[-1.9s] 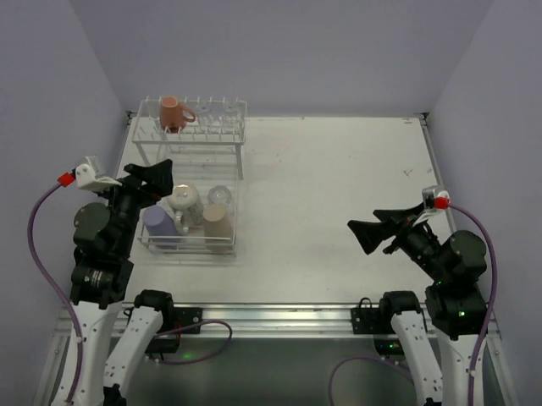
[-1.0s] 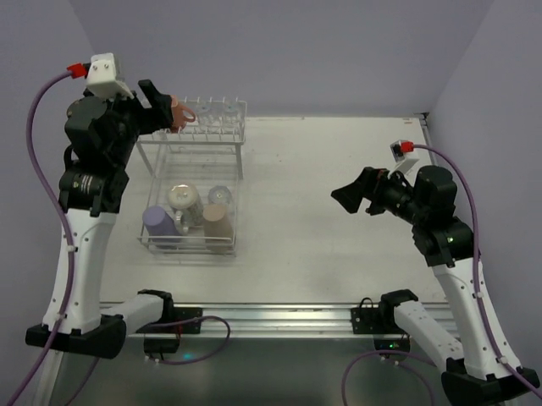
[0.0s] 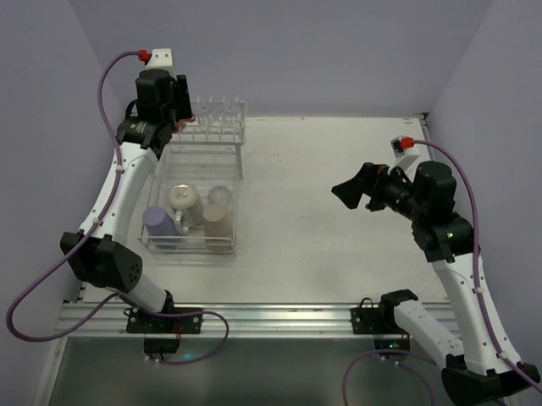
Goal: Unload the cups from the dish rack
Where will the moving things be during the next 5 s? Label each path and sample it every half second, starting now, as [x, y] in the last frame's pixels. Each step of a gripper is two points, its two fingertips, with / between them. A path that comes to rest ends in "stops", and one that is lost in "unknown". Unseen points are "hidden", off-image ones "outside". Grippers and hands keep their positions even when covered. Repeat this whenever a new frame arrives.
orange mug: [175, 114] hidden hidden hidden [175, 114] [175, 115] [173, 116] [172, 116] [168, 116] [164, 114] [161, 112]
robot's left gripper: [160, 103]/[183, 101] [162, 112]/[188, 109] [158, 107]/[187, 103] [154, 107]/[183, 103] [156, 107]/[182, 102] [158, 107]/[180, 103] [158, 108]/[179, 103] [156, 108]/[177, 103] [150, 108]/[170, 102] [146, 101]/[165, 94] [143, 101]/[162, 93]

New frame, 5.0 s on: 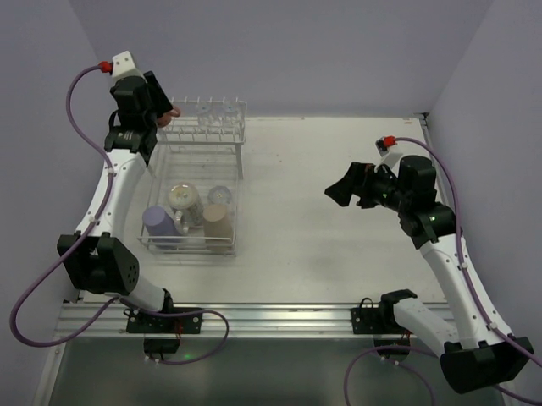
orange mug: [161, 112] [153, 108] [157, 99] [172, 108] [182, 111] [189, 113] [194, 117] [196, 118] [199, 120] [202, 123] [252, 113]
robot's left gripper: [142, 101]/[161, 93] [131, 99]/[149, 89] [131, 91]/[147, 80] [149, 103]/[162, 93] [164, 108]/[175, 101] [168, 107]/[177, 100] [174, 111]/[182, 105] [177, 112]/[184, 106] [181, 113]/[186, 108] [178, 113]/[190, 106] [148, 82]/[172, 75]
robot's right gripper: [327, 190]/[349, 190] [319, 184]/[340, 184] [296, 149]/[309, 148] [256, 108]/[260, 115] [231, 97]/[231, 109] [221, 99]/[219, 109] [215, 105]/[209, 114] [215, 109]/[207, 116] [207, 113]/[207, 113] [210, 119]/[210, 119] [251, 115]/[251, 115]

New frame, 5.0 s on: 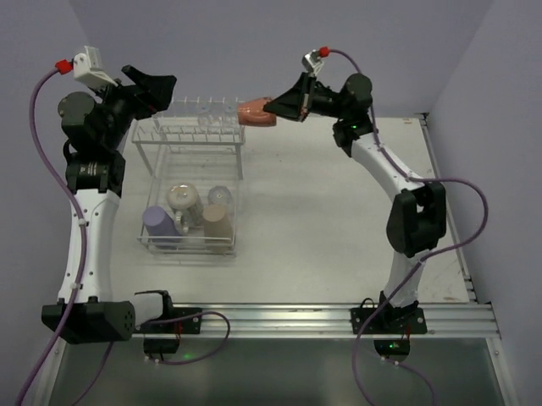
orange mug: [257, 113] [328, 118] [357, 161] [361, 163] stops
robot's left gripper: [149, 84]/[173, 77] [166, 98]/[193, 91] [172, 90]/[201, 85] [179, 97]/[207, 94] [181, 98]/[210, 95] [192, 100]/[221, 99] [187, 103]/[216, 101] [191, 109]/[216, 107] [195, 114]/[217, 112] [199, 113]/[215, 111] [185, 100]/[201, 97]
robot's right gripper: [262, 108]/[262, 108] [324, 112]/[324, 112] [352, 160]/[352, 160] [355, 157]/[355, 157] [352, 160]/[355, 161] [349, 155]/[365, 158] [360, 127]/[377, 131] [357, 133]/[375, 137] [355, 134]/[373, 138] [352, 135]/[369, 138] [322, 129]/[352, 132]

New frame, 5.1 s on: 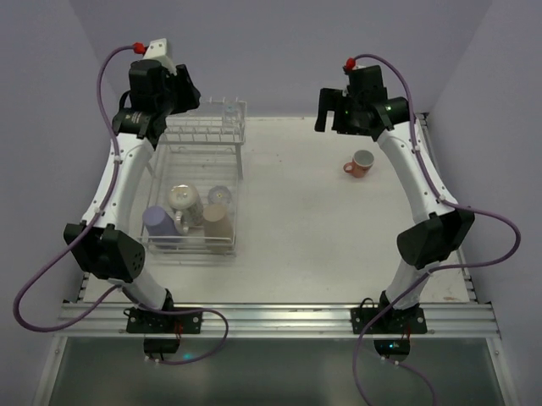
clear glass: hidden hidden [206, 115] [218, 123] [222, 123] [232, 123] [267, 121] [307, 131] [333, 168] [355, 199] [357, 200]
robot's left gripper: [182, 96]/[199, 93] [176, 88]/[193, 86] [211, 124]/[221, 127] [216, 121]/[224, 127] [219, 121]/[226, 127] [221, 120]/[227, 127] [203, 105]/[221, 114] [215, 91]/[244, 93] [211, 103]/[242, 106] [220, 108]/[240, 110] [222, 108]/[238, 110]
robot's right gripper: [318, 126]/[348, 129] [277, 115]/[291, 123] [259, 102]/[252, 113] [251, 115]/[244, 124] [241, 122]/[234, 129] [235, 123]/[235, 123] [269, 118]/[269, 118] [303, 128]/[303, 128] [340, 184]/[340, 184] [349, 200]/[349, 200] [348, 199]/[351, 199]

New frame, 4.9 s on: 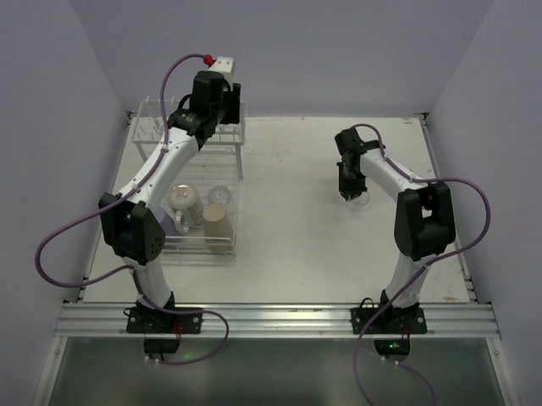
clear glass: hidden hidden hidden [238, 136] [239, 137] [239, 136] [244, 139] [272, 156] [310, 190] [327, 206] [328, 205]
robot's left gripper: [222, 108]/[238, 110] [222, 105]/[238, 106] [219, 93]/[236, 95] [229, 123]/[237, 129] [234, 125]/[239, 136] [236, 126]/[240, 137] [235, 128]/[243, 149] [197, 122]/[222, 128] [194, 167]/[221, 167] [190, 179]/[218, 179] [187, 186]/[216, 186]
robot's right gripper: [349, 199]/[350, 199] [339, 195]/[364, 196] [307, 143]/[329, 147] [282, 123]/[280, 133] [273, 125]/[265, 136] [251, 132]/[250, 134] [250, 136]/[250, 136] [270, 144]/[270, 144] [315, 195]/[315, 195] [318, 207]/[318, 207] [315, 205]/[330, 204]

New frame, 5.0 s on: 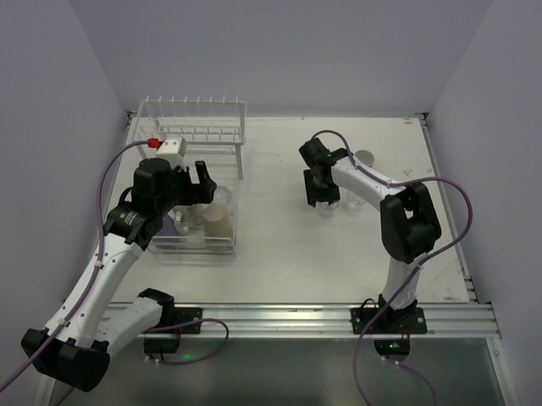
beige cup: [218, 228] [218, 228] [218, 228] [218, 228] [218, 228] [216, 198] [224, 186] [236, 188] [243, 191] [251, 188] [256, 188]
robot's left gripper: [187, 185]/[216, 185] [200, 200]/[228, 203] [204, 215]/[230, 217] [205, 215]/[229, 216] [208, 213]/[228, 214] [198, 178]/[219, 179] [213, 177]/[230, 184] [222, 175]/[237, 184] [226, 178]/[239, 187] [230, 177]/[243, 187] [222, 175]/[243, 189]
robot's right gripper: [316, 205]/[329, 204] [318, 184]/[344, 183] [332, 182]/[360, 182] [332, 188]/[359, 187] [328, 191]/[357, 191] [296, 186]/[322, 184] [273, 186]/[280, 189] [272, 187]/[269, 192] [269, 182]/[264, 193] [262, 183]/[260, 185] [270, 180]/[270, 180]

